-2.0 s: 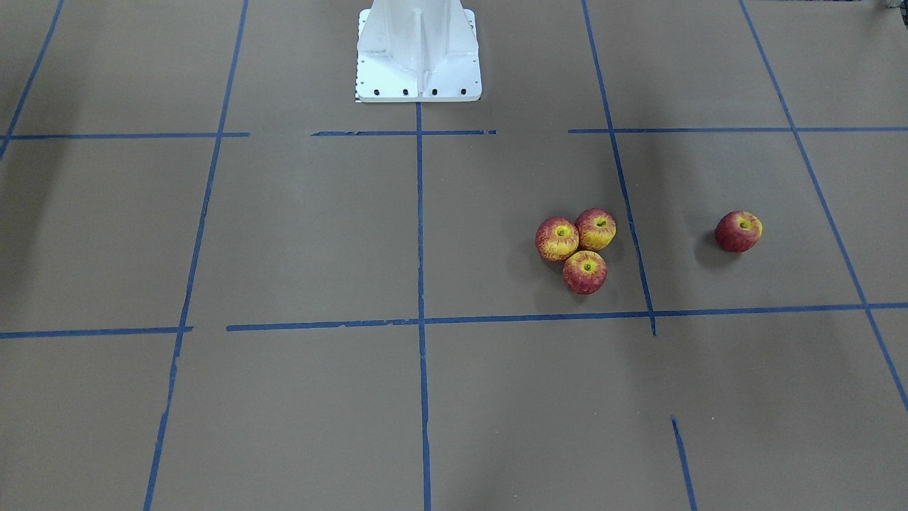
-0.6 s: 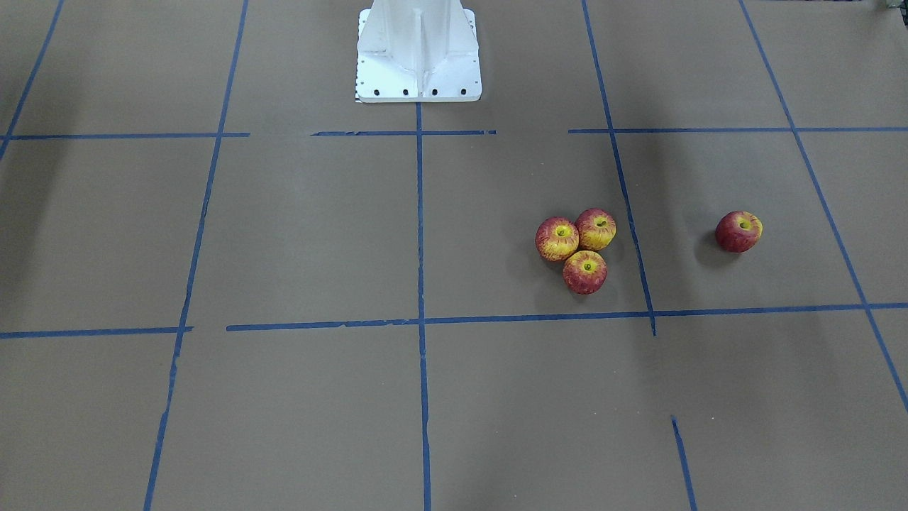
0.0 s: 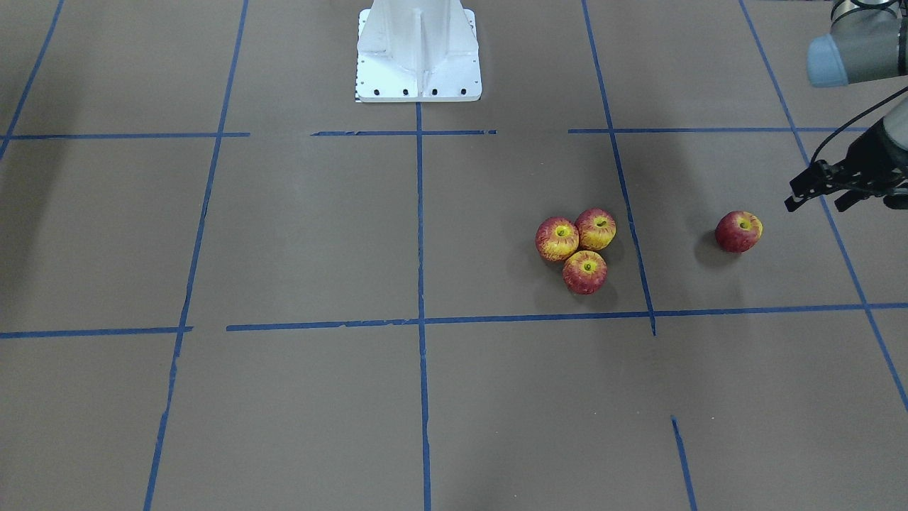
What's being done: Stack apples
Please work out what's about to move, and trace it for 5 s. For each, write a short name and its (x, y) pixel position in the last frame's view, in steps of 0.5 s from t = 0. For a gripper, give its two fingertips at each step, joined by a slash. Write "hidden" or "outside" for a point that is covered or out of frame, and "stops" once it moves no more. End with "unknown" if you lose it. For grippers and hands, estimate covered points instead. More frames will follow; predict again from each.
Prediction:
red apple: (738, 231) (738, 231) (738, 231) (738, 231) (721, 229) (703, 227) (670, 226) (629, 227) (592, 227) stops
robot's left gripper: (835, 209)/(788, 208) (778, 219)/(733, 222) (771, 230)/(726, 235) (763, 235)/(719, 240) (756, 236)/(717, 240) (733, 225)/(697, 229) (658, 235)/(622, 241) (611, 229)/(575, 234) (607, 229)/(571, 235) stops

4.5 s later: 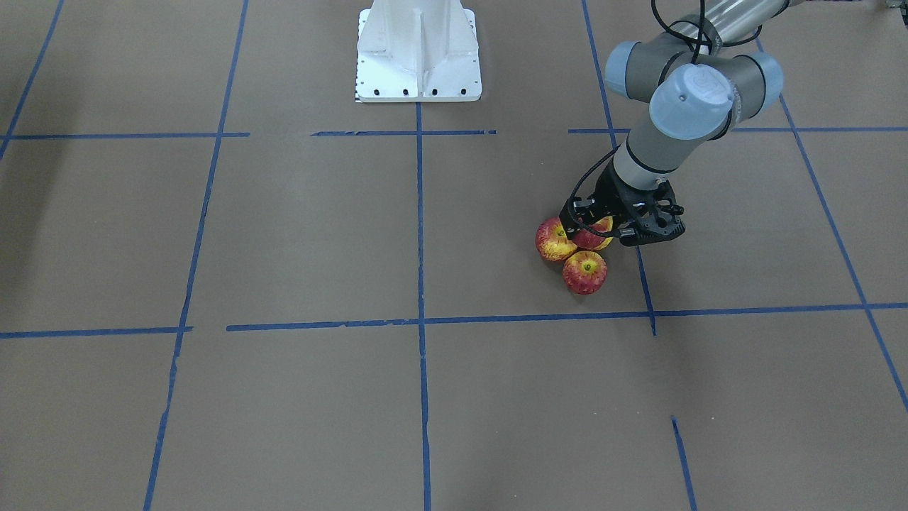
robot's left gripper: (605, 231)/(570, 236) (605, 233)/(569, 238) (605, 234)/(569, 240) (615, 232)/(569, 239) (705, 234)/(654, 239) (850, 213)/(794, 212) outside outside outside outside outside

